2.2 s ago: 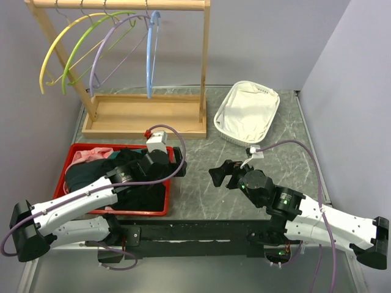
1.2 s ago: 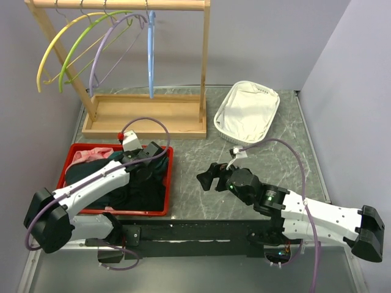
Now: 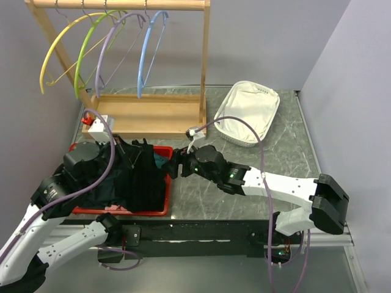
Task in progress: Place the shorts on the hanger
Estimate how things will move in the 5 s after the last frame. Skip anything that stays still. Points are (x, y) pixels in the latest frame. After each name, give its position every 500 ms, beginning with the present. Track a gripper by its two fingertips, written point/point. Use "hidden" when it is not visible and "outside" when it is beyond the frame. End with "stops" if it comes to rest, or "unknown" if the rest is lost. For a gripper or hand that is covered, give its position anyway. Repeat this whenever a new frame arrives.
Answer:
black shorts: (141, 176) (141, 176) (142, 175) (153, 169) (193, 153) (232, 159) (232, 173) (233, 174) (233, 175) (232, 175) (229, 176)
robot's left gripper: (142, 147)/(142, 147) (142, 146)/(142, 146) (139, 144)/(139, 144) (138, 146)/(138, 146) (174, 134)/(174, 134) (207, 143)/(208, 143) (200, 176)/(215, 180) (211, 184)/(219, 183) (212, 184)/(221, 182) (212, 176)/(217, 174) (192, 169)/(192, 169)
robot's right gripper: (162, 166)/(176, 160) (154, 172)/(168, 165) (146, 179)/(160, 167) (159, 159)/(159, 159) (225, 122)/(225, 122) (248, 134)/(248, 134) (246, 154)/(246, 154) (245, 154)/(245, 154) (245, 155)/(245, 155) (245, 155)/(246, 155) (239, 154)/(249, 156)

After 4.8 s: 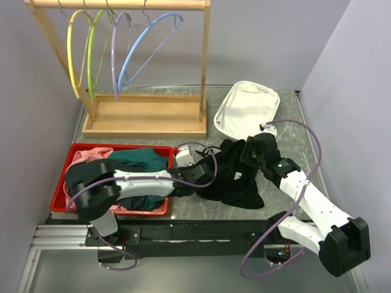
black shorts: (230, 176) (227, 175) (228, 172) (226, 145) (219, 145) (213, 177) stops
blue hanger: (147, 48) (147, 48) (148, 48) (149, 49) (149, 49) (150, 50) (151, 50) (152, 50) (151, 50) (148, 50) (140, 52)
robot's left gripper: (197, 176)/(197, 176) (189, 165)/(189, 165) (187, 164)/(187, 164) (189, 124)/(189, 124) (185, 122)/(185, 122) (182, 166)/(199, 169) (133, 83)/(157, 77) (140, 63)/(163, 60) (143, 68)/(155, 67) (144, 64)/(146, 64) (134, 61)/(136, 61)
robot's right gripper: (241, 154)/(250, 156) (238, 155)/(246, 156) (243, 141)/(243, 141) (271, 105)/(271, 105) (273, 118)/(273, 118) (246, 163)/(246, 163) (244, 158)/(244, 158) (242, 158)/(242, 158) stops

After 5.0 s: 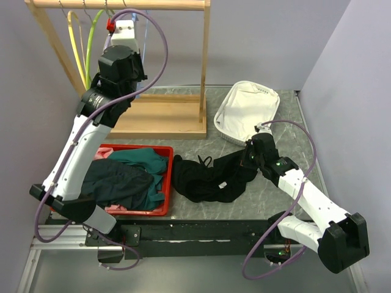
blue hanger: (139, 49) (147, 82) (157, 122) (180, 160) (184, 171) (196, 173) (215, 177) (221, 177) (226, 175) (228, 175) (230, 175)
robot's left gripper: (135, 61)/(137, 60) (135, 81)/(137, 81) (137, 134)/(139, 135) (152, 172)/(153, 173) (159, 180)/(160, 181) (173, 180)/(174, 182) (195, 186)/(196, 188) (200, 188)/(201, 190) (204, 188)/(205, 189) (206, 187)/(207, 188) (199, 168)/(218, 180)
robot's right gripper: (240, 158)/(240, 158) (241, 158)/(241, 158) (242, 157)/(242, 157) (244, 152)/(244, 152) (246, 153)/(246, 153) (239, 154)/(239, 154) (237, 156)/(237, 156) (232, 164)/(238, 163) (225, 161)/(232, 160) (230, 161)/(231, 161) (234, 161)/(234, 161)

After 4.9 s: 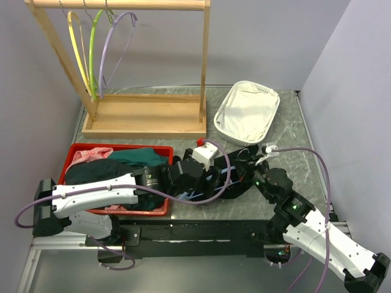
blue hanger: (230, 175) (230, 175) (231, 175) (231, 174) (238, 165) (245, 156) (249, 149) (246, 145) (247, 144) (247, 146) (247, 147)
robot's left gripper: (201, 170)/(218, 182) (174, 161)/(189, 162) (182, 187)/(194, 188) (189, 189)/(193, 190) (189, 176)/(189, 176) (189, 170)/(189, 170) (185, 165)/(185, 165) (178, 160)/(178, 160) (174, 155)/(174, 155) stops
robot's right gripper: (234, 161)/(234, 161) (235, 162)/(235, 162) (236, 161)/(236, 161) (237, 161)/(237, 161) (250, 151)/(250, 151) (257, 140)/(257, 140) (261, 134)/(261, 134) (257, 131)/(257, 131) (259, 130)/(259, 130) (260, 132)/(260, 132) (261, 135)/(261, 135)

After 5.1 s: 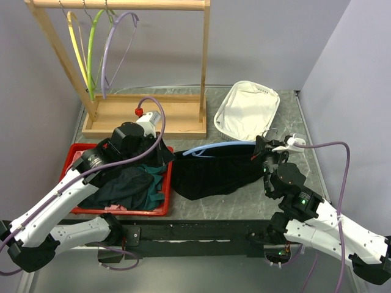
black shorts: (218, 170) (218, 170) (219, 167) (227, 157) (231, 154) (227, 154) (223, 163) (223, 167) stops
blue hanger: (247, 148) (247, 148) (246, 146) (245, 135) (245, 132) (252, 128) (245, 133) (241, 139) (238, 142) (234, 143) (230, 142)
robot's left gripper: (174, 157)/(174, 157) (174, 156)/(174, 156) (177, 152)/(177, 152) (187, 143)/(187, 143) (204, 139)/(204, 139) (201, 113)/(213, 118) (189, 122)/(202, 134) (191, 138)/(208, 153) (204, 154)/(209, 159) (204, 164)/(205, 165) (201, 163)/(203, 165)
robot's right gripper: (260, 135)/(260, 135) (257, 136)/(257, 136) (257, 131)/(257, 131) (256, 121)/(256, 121) (244, 117)/(244, 117) (251, 109)/(251, 109) (249, 116)/(249, 116) (246, 123)/(246, 123) (244, 124)/(244, 124) (236, 126)/(253, 123) (241, 141)/(255, 140)

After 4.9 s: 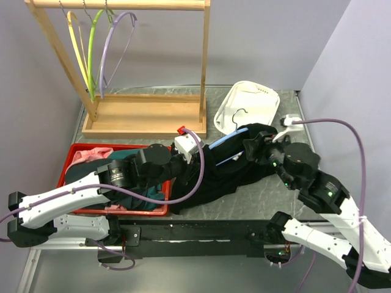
black shorts: (222, 167) (224, 164) (211, 144) (189, 134) (174, 131) (171, 127) (175, 113) (183, 98) (183, 93) (185, 88) (186, 87)
blue hanger: (230, 143) (230, 140) (211, 119) (184, 103) (166, 93) (165, 88) (167, 71) (176, 58) (179, 51) (184, 47) (189, 47)
robot's left gripper: (201, 163)/(203, 165) (199, 162)/(200, 163) (181, 146)/(183, 148) (159, 135)/(161, 136) (150, 127)/(152, 128) (156, 122)/(158, 122) (161, 102)/(164, 102) (173, 84)/(175, 84) (173, 76)/(175, 76) (177, 68)/(179, 68) (181, 68)/(183, 68)
robot's right gripper: (243, 140)/(258, 138) (265, 123)/(265, 123) (264, 116)/(286, 122) (261, 96)/(274, 105) (199, 121)/(209, 123) (187, 122)/(197, 124) (194, 127)/(205, 128) (204, 133)/(216, 133) (210, 136)/(223, 135) (212, 137)/(225, 136) (215, 139)/(227, 138)

